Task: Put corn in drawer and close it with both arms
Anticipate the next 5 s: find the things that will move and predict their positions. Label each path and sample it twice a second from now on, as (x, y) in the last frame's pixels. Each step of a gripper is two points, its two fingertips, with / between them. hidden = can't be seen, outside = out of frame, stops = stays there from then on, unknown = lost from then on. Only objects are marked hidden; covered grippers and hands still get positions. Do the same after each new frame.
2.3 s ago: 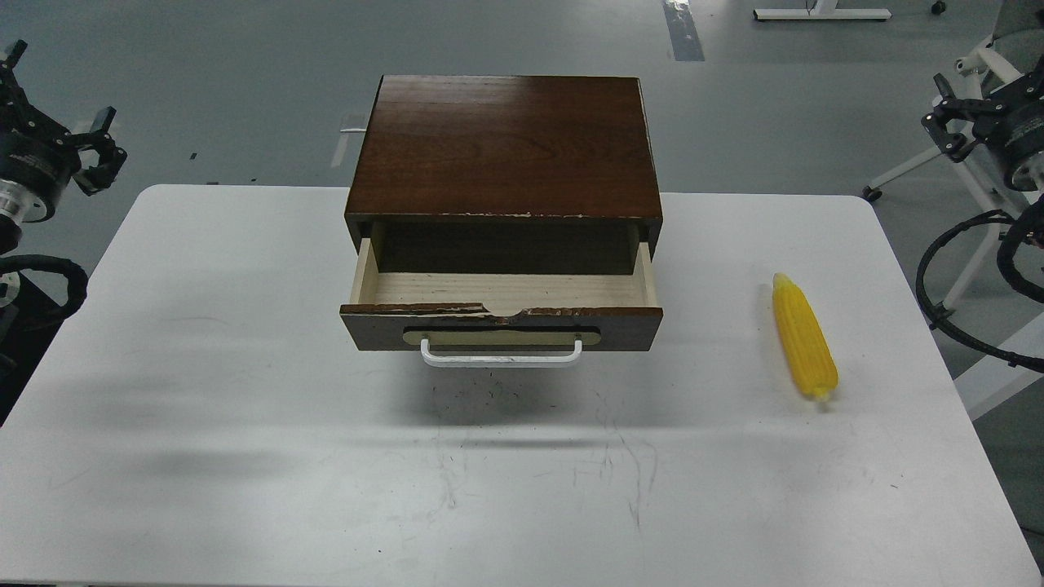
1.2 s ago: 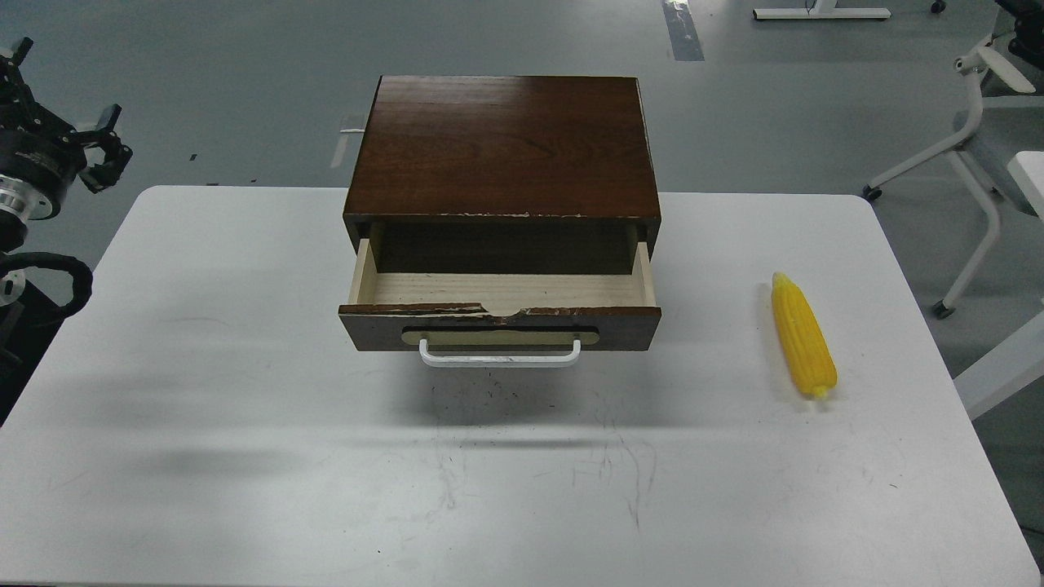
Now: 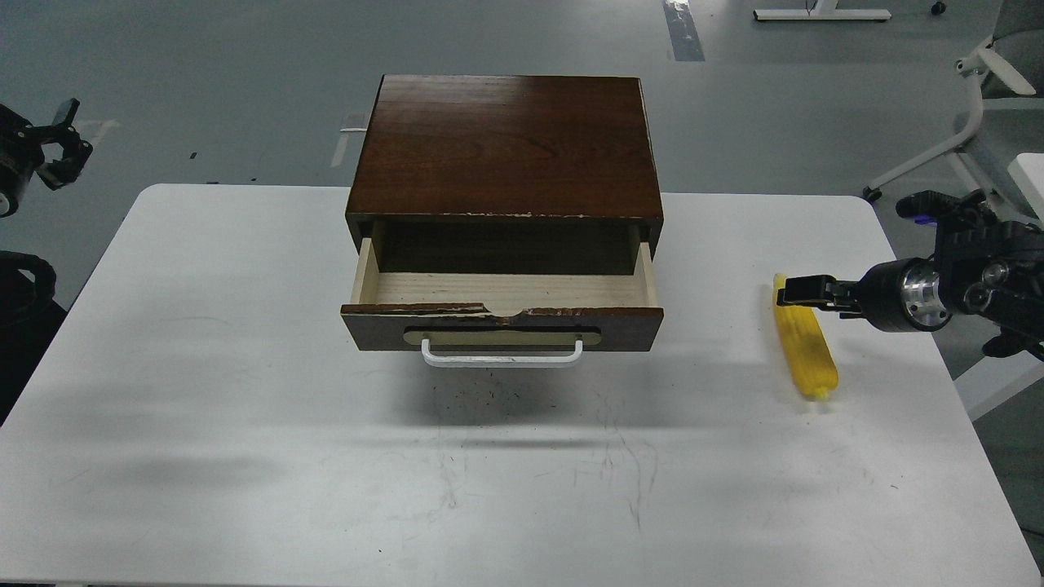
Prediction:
yellow corn cob: (804, 338) (791, 338) (811, 224) (742, 109) (556, 138) (486, 242) (493, 262) (481, 267) (467, 270) stops
robot's left gripper: outside/(57, 95) outside/(53, 101) outside/(32, 102) outside/(32, 102) outside/(28, 98) outside/(12, 95) outside/(2, 89) outside outside outside outside
robot's right gripper: (782, 293)/(838, 307) (768, 332)/(803, 336) (799, 286)/(804, 286) (772, 52)/(778, 50) (552, 163)/(554, 155) (512, 280)/(511, 264) (518, 290)/(516, 250) (506, 275)/(508, 221) (487, 266)/(495, 197) outside outside

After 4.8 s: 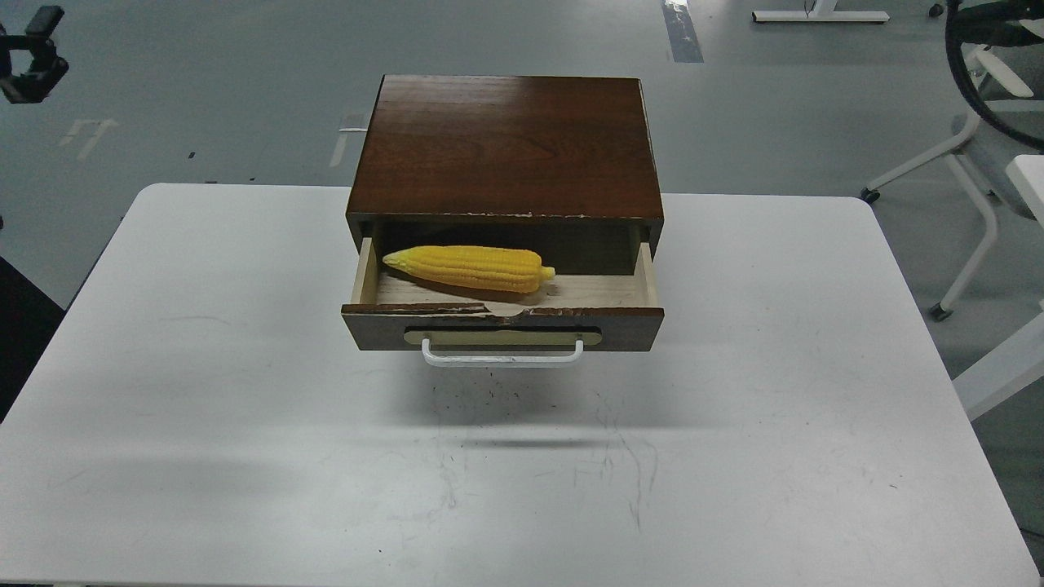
yellow corn cob: (468, 267) (468, 267) (468, 267) (468, 267) (468, 267) (468, 263) (467, 258) (467, 250) (467, 245) (467, 236) (467, 227)
wooden drawer with white handle: (502, 290) (502, 290) (502, 290) (502, 290) (502, 290) (502, 285) (501, 280) (501, 273) (503, 267) (503, 258) (503, 248)
robot's left gripper: outside outside/(372, 24) (525, 312)/(517, 305) (504, 394)/(504, 394) (489, 378)/(489, 378) (479, 372)/(479, 372) (470, 360)/(470, 360) (462, 345)/(462, 345) (469, 340)/(469, 340) (472, 325)/(472, 325) (468, 312)/(468, 312)
robot's right gripper: outside outside outside/(952, 2) (1010, 22)/(921, 82) (983, 86)/(898, 131) (996, 86)/(910, 131) (996, 85)/(909, 129) (997, 81)/(910, 126) (1005, 81)/(917, 126) stops

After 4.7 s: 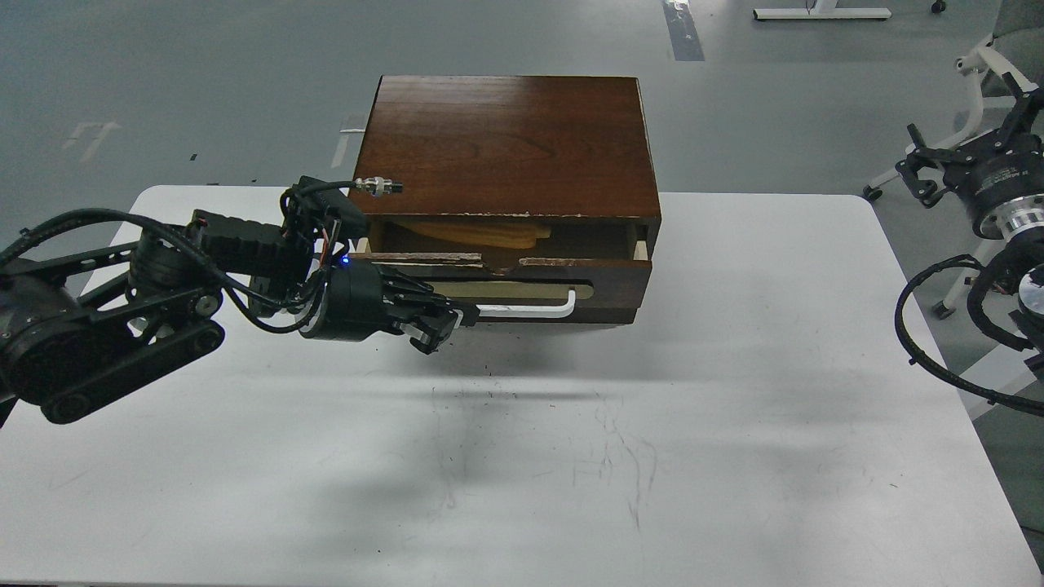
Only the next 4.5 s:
wooden drawer with white handle: (502, 251) (504, 245) (504, 237) (504, 228) stops
robot's left gripper: (471, 313)/(471, 313) (471, 307)/(471, 307) (473, 295)/(473, 295) (468, 287)/(468, 287) (463, 269)/(463, 269) (493, 265)/(493, 265) (460, 46)/(449, 102) outside/(209, 4) (115, 80)/(196, 128) unknown
robot's right gripper: (1006, 80)/(918, 126) (1006, 80)/(918, 126) (1008, 80)/(920, 125) (1008, 80)/(920, 125) (1009, 79)/(920, 124) (1010, 77)/(921, 123) (1031, 71)/(939, 117) outside/(959, 80) (981, 58)/(892, 98) unknown

